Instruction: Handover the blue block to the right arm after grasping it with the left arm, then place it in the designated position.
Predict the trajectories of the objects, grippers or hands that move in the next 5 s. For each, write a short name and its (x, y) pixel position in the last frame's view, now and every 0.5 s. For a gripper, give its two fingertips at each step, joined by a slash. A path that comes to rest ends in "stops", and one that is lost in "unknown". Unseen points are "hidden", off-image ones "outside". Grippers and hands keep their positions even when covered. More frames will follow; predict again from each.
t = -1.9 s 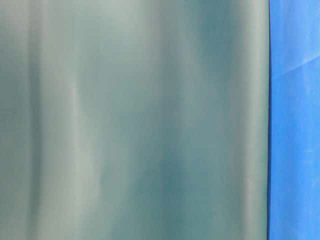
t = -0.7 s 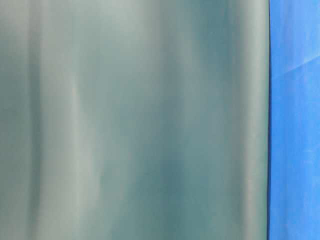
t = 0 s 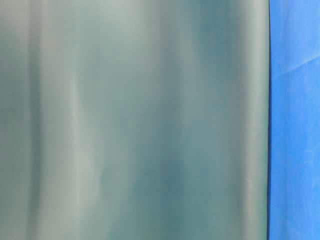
left gripper: outside (102, 155)/(115, 151) (114, 139)/(126, 139) (138, 118)/(148, 122) (183, 129)/(184, 132) (196, 134)/(194, 136) (196, 134)/(194, 136) (196, 134)/(194, 136) outside outside outside

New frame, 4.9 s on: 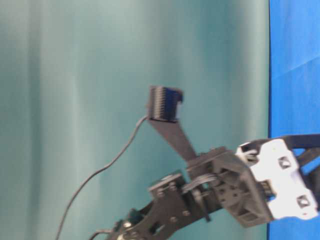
blue block: hidden hidden hidden (317, 153) (255, 161) (208, 164) (170, 165) (138, 166) (138, 166) (131, 161) (105, 164)
left gripper: outside outside outside outside (261, 166)/(254, 164) (230, 167)/(224, 165) (190, 168)/(185, 166) (158, 169)/(154, 167) (158, 169)/(154, 167) (151, 161)/(149, 160) (118, 159)/(124, 157)

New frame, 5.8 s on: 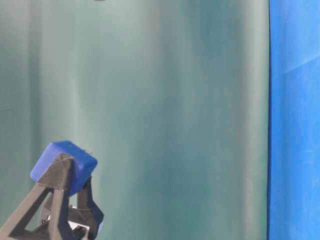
blue block: (64, 169) (62, 169) (59, 170) (58, 171) (59, 171) (59, 172) (61, 173) (62, 176) (60, 177) stops
left gripper: (66, 157)/(85, 152) (64, 157)/(83, 153) (61, 158)/(81, 153) (59, 158)/(79, 154) (60, 158)/(81, 154) (61, 158)/(81, 154) (63, 161)/(83, 157) (65, 164)/(84, 160) (64, 165)/(82, 162) stops
right gripper: outside outside outside outside (17, 2)/(78, 0) (18, 45)/(80, 37) (22, 130)/(84, 119) (25, 183)/(87, 172) (28, 193)/(89, 183) (30, 197)/(90, 187) (31, 196)/(90, 187)

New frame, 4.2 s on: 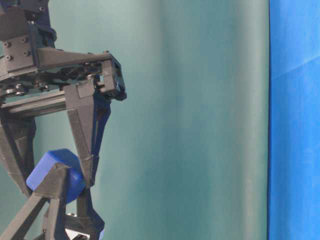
blue block: (59, 177) (60, 177) (60, 177) (59, 167) (56, 138) (56, 111) (61, 98) (59, 87) (63, 85) (66, 83) (102, 61)
left gripper: (63, 165)/(82, 162) (64, 165)/(83, 162) (61, 168)/(85, 163) (57, 179)/(86, 170) (55, 199)/(84, 185) (53, 215)/(82, 198) stops
right gripper: (30, 197)/(90, 187) (30, 197)/(90, 187) (31, 196)/(90, 187) (31, 186)/(88, 176) (31, 158)/(83, 146) (33, 131)/(78, 117) (45, 112)/(66, 105) (50, 92)/(51, 96) (54, 91)/(55, 96) (58, 88)/(59, 93) (88, 72)/(102, 73)

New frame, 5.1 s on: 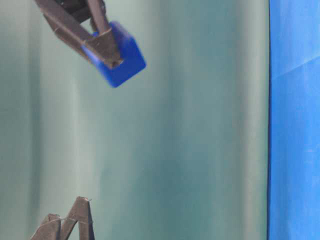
blue block: (114, 54) (126, 43) (129, 41) (177, 61) (271, 99) (315, 125) hidden hidden hidden hidden hidden
left gripper: (54, 215)/(83, 197) (54, 215)/(83, 197) (54, 215)/(83, 197) (54, 215)/(83, 197) (54, 215)/(83, 197) (59, 213)/(87, 196) stops
right gripper: (98, 66)/(116, 67) (110, 59)/(129, 55) (113, 57)/(132, 53) (164, 79)/(187, 73) (254, 114)/(281, 108) (305, 136)/(319, 126) (317, 143)/(319, 130) (319, 145)/(319, 131) (307, 149)/(319, 143) (258, 140)/(276, 141) (176, 100)/(185, 97)

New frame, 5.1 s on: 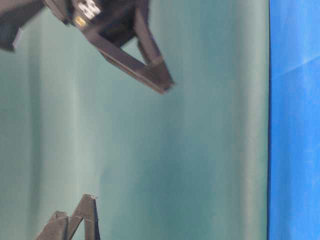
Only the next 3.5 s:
right gripper: (162, 92)/(169, 88) (134, 60)/(139, 55) (101, 52)/(98, 38) (71, 45)/(59, 27) (59, 43)/(45, 23) stops

